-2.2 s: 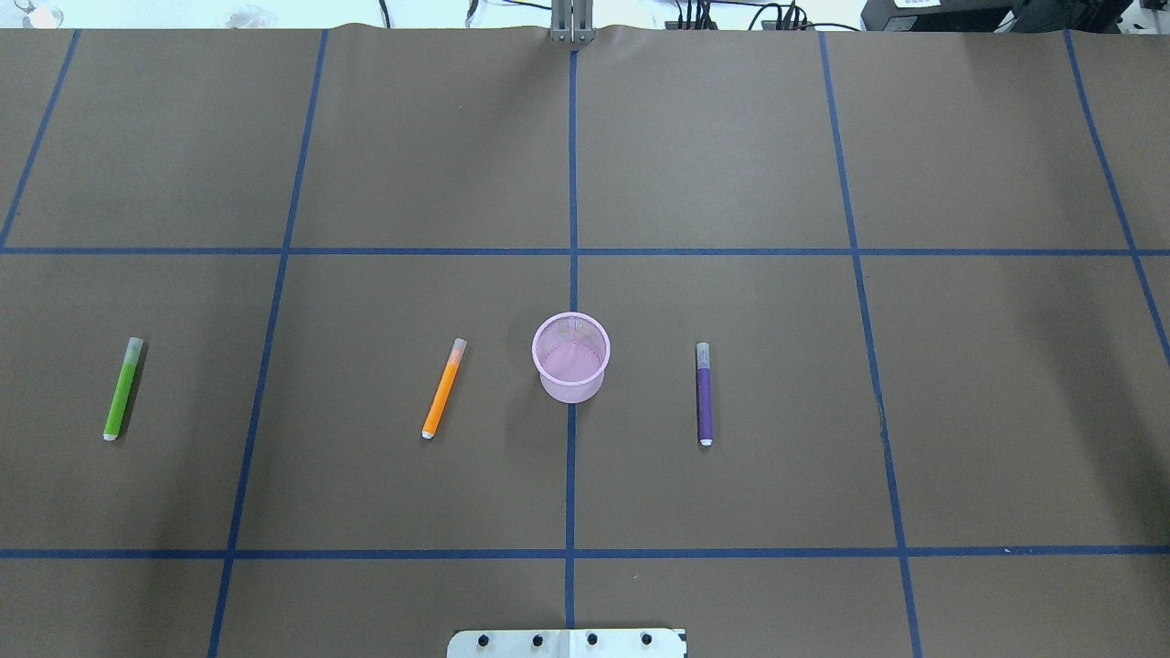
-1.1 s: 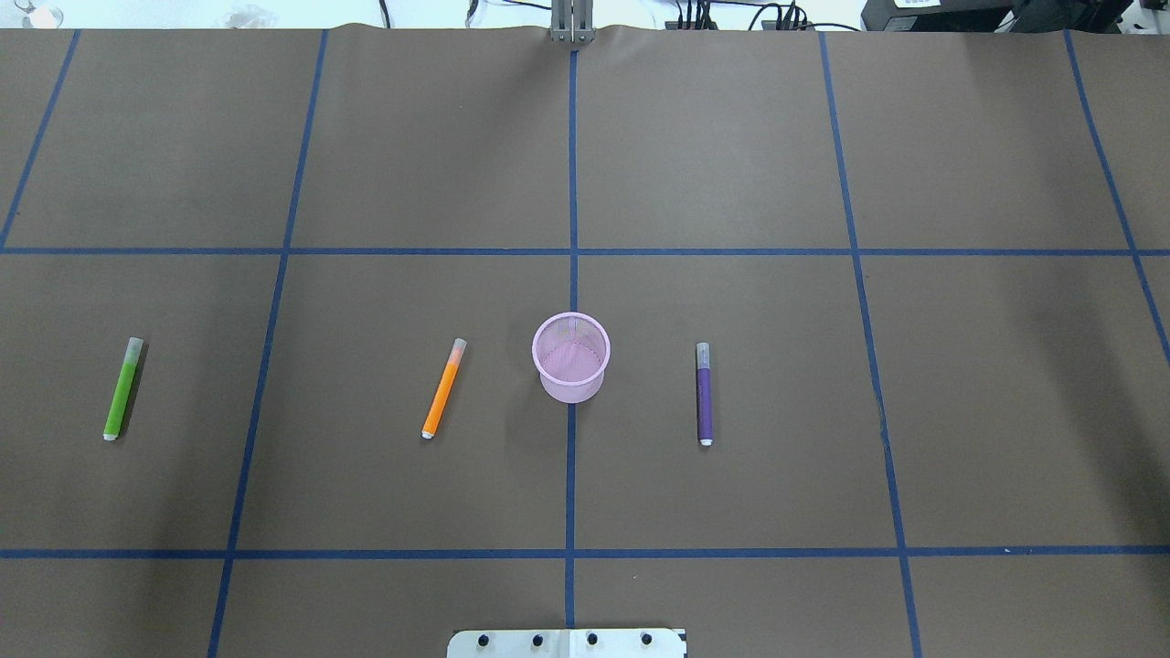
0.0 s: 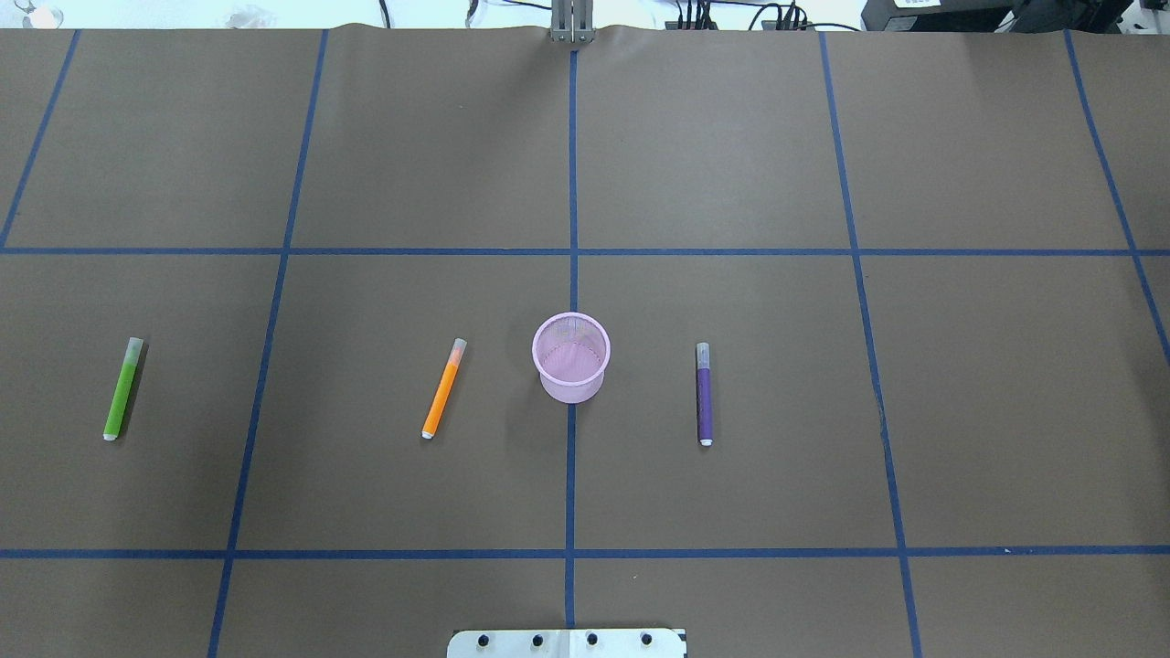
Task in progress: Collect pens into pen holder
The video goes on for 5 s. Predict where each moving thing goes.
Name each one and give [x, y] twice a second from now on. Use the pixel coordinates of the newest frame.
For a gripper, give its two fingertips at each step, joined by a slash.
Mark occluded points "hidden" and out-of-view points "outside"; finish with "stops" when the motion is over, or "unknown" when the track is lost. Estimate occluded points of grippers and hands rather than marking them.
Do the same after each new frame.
yellow pen: hidden hidden hidden hidden hidden hidden [1161, 285] [1104, 258] [870, 214] [697, 246] [642, 267]
robot's right gripper: outside outside outside outside outside outside outside [1071, 198]/[1082, 199] [870, 181]/[881, 183] [641, 233]/[654, 234] [549, 260]/[562, 262]

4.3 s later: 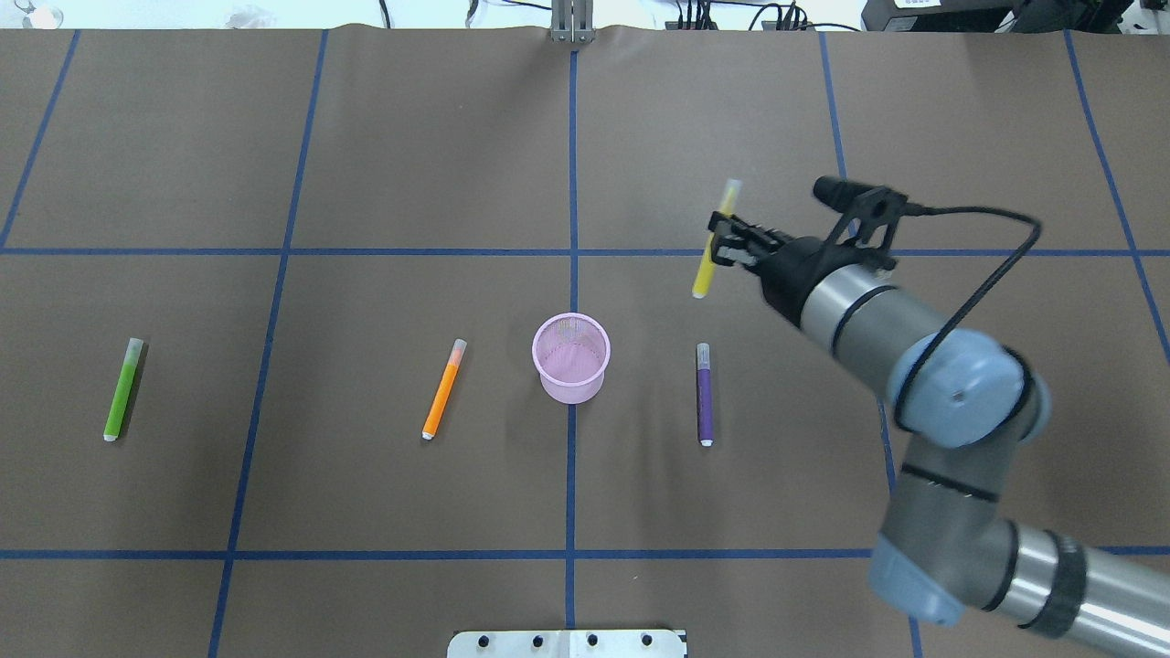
yellow pen: [717, 238] [662, 259] [607, 281] [578, 304] [579, 324] [579, 345] stops
green pen: [122, 389] [122, 389] [122, 389] [122, 389] [122, 389] [122, 389] [122, 389] [122, 389] [122, 389] [122, 389] [139, 370]
robot's left gripper: outside outside outside outside outside outside [17, 260]/[77, 272] [58, 320]/[122, 327] [93, 352]/[155, 361] [121, 363]/[151, 369] [138, 362]/[149, 364]
robot's right gripper: [715, 217]/[727, 218] [561, 247]/[574, 249] [556, 276]/[569, 277] [575, 284]/[589, 285] [552, 285]/[614, 291] [622, 235]/[694, 247] [766, 163]/[841, 168] [916, 132]/[991, 123] [935, 131]/[1008, 121] stops

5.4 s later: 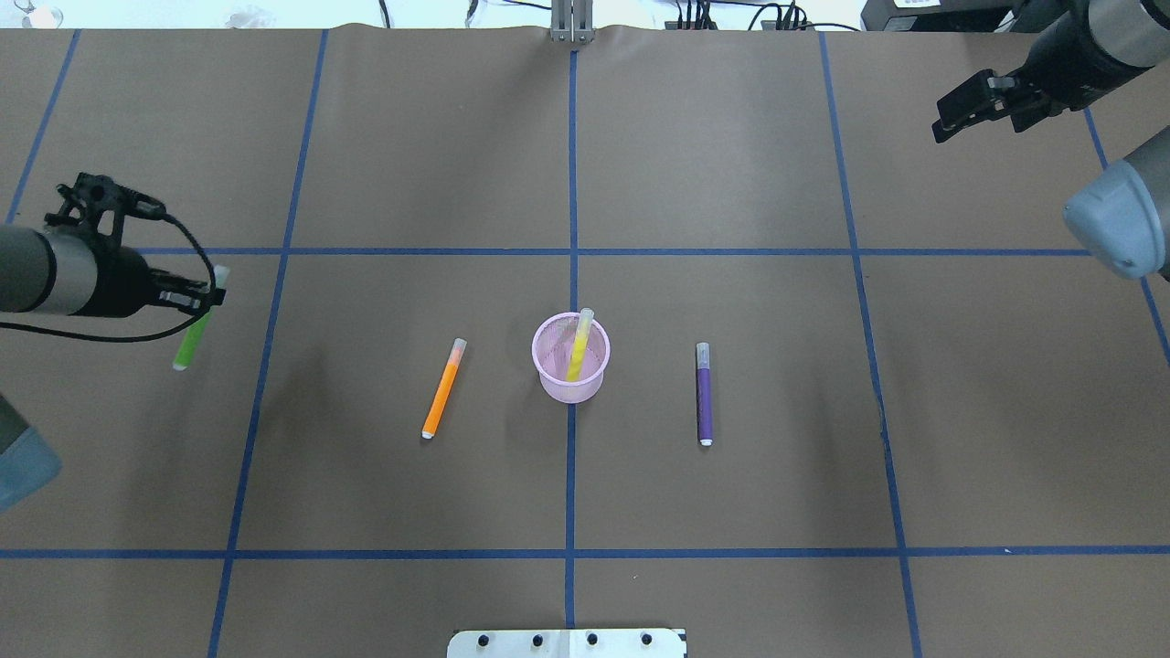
green pen: [201, 318] [361, 265] [493, 239] [539, 260] [554, 283] [567, 305] [569, 324] [570, 344] stops
robot's left gripper: [218, 292]/[229, 297] [397, 206]/[407, 213] [519, 213]/[529, 221] [584, 247]/[594, 258] [578, 263]/[587, 275] [581, 279]/[590, 290] [587, 287]/[598, 301] [574, 269]/[616, 320] [557, 241]/[609, 302] [482, 213]/[540, 276] [345, 195]/[408, 249]
robot's right gripper: [939, 135]/[1012, 124] [939, 135]/[1013, 124] [937, 133]/[1011, 122] [935, 130]/[1009, 120] [935, 130]/[1009, 119] [936, 131]/[1010, 121] [937, 132]/[1011, 122] [936, 132]/[1010, 122] [930, 125]/[1005, 119] [881, 142]/[956, 142] [784, 202]/[857, 207]

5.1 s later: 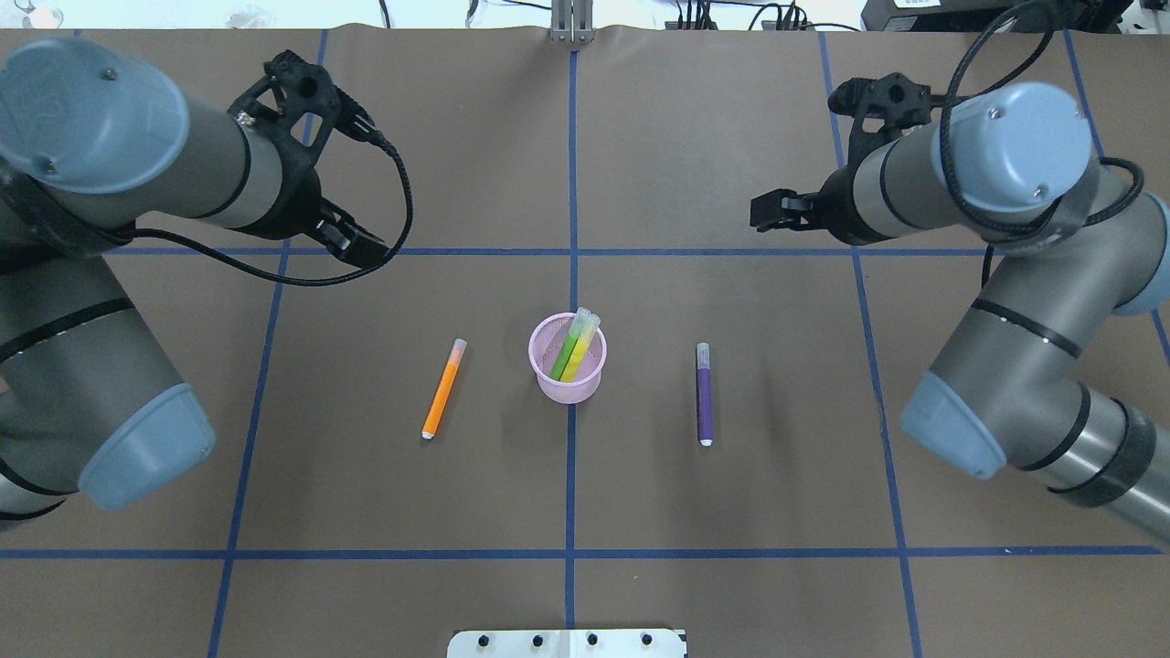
purple pen: [704, 393] [704, 393] [704, 393] [704, 393] [704, 393] [702, 393] [697, 385] [680, 294] [649, 294] [618, 296] [596, 298]
robot's left gripper: [313, 196]/[377, 248] [267, 203]/[335, 247] [272, 202]/[342, 242] [278, 203]/[351, 239] [281, 203]/[353, 239] [280, 202]/[353, 238] [281, 204]/[354, 240] [285, 209]/[358, 243] [298, 213]/[368, 245] [311, 211]/[377, 242] [313, 211]/[379, 242]
robot's right gripper: [764, 223]/[837, 228] [713, 306]/[783, 304] [687, 339]/[754, 339] [688, 356]/[740, 358] [693, 370]/[730, 371] [692, 374]/[721, 376] [687, 361]/[699, 362] [679, 267]/[692, 269] [644, 237]/[658, 240] [605, 269]/[620, 272] [590, 279]/[604, 281]

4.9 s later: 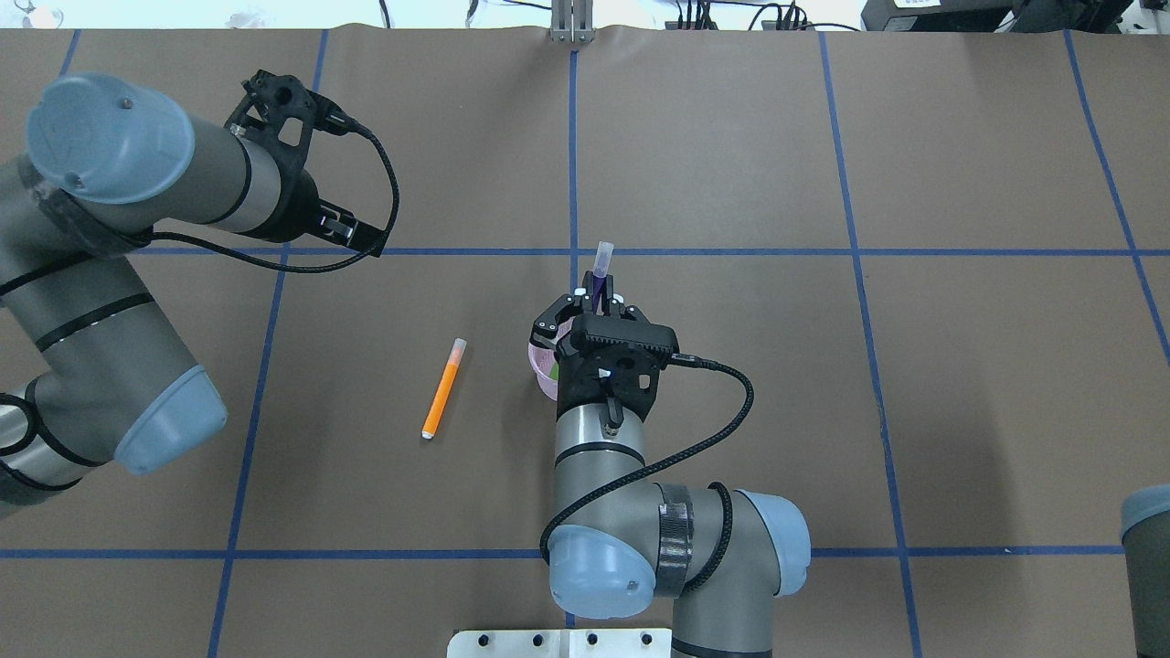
purple pen: [596, 298] hidden [574, 347] stops
orange pen: [444, 387] [444, 387] [444, 387] [444, 387] [444, 387] [446, 388] [449, 389] [451, 390] [454, 392] [460, 378] [499, 319]
robot's left gripper: [313, 211]/[379, 242] [313, 212]/[379, 243] [338, 247]/[402, 279] [390, 323]/[453, 351] [434, 360]/[496, 380] [456, 359]/[488, 370] [450, 349]/[481, 360] [452, 359]/[480, 369] [453, 365]/[478, 374] [466, 364]/[478, 368] [506, 293]/[517, 298]
robot's right gripper: [591, 276]/[605, 279] [562, 280]/[617, 290] [589, 239]/[662, 260] [685, 185]/[760, 200] [781, 150]/[858, 155] [802, 144]/[879, 148] stops

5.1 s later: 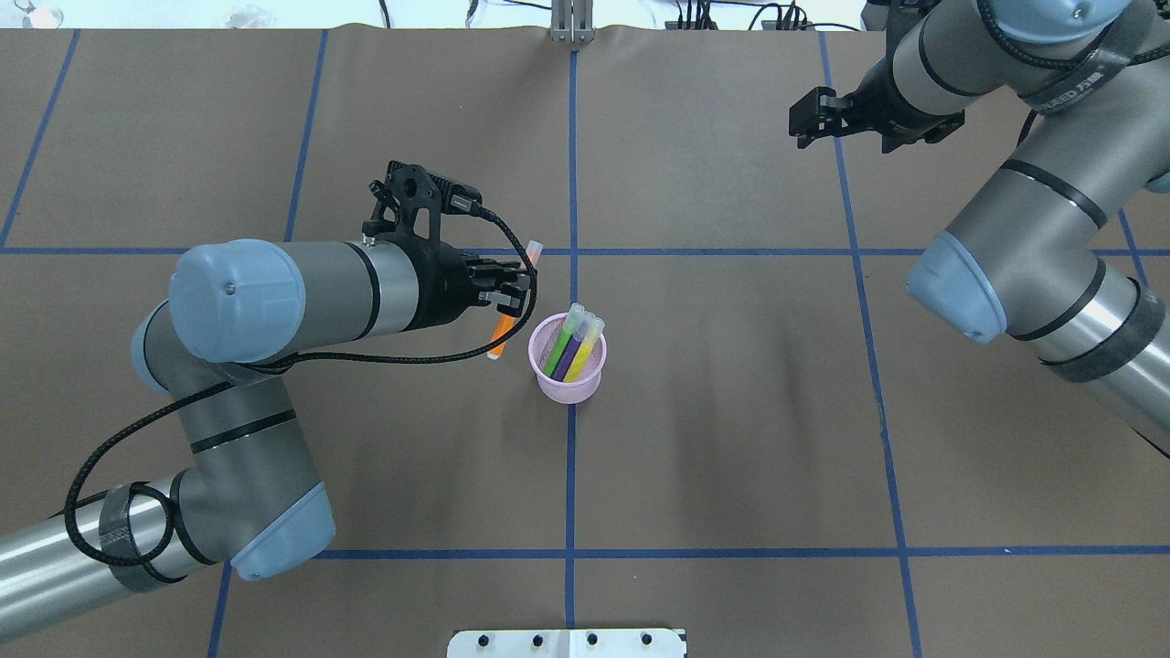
orange pen: [514, 300] [553, 274] [567, 290] [572, 313] [575, 342] stops
robot's left gripper: [520, 275]/[532, 280] [558, 245]/[569, 251] [581, 281]/[591, 288] [579, 284]/[589, 292] [583, 281]/[595, 291] [561, 270]/[606, 305] [493, 264]/[545, 301] [349, 231]/[397, 263] [150, 170]/[195, 205] outside outside
robot's right gripper: [803, 141]/[881, 144] [802, 140]/[880, 143] [802, 140]/[879, 143] [802, 140]/[880, 144] [802, 140]/[880, 144] [803, 139]/[881, 142] [854, 119]/[933, 118] [1007, 134]/[1084, 118] outside outside outside

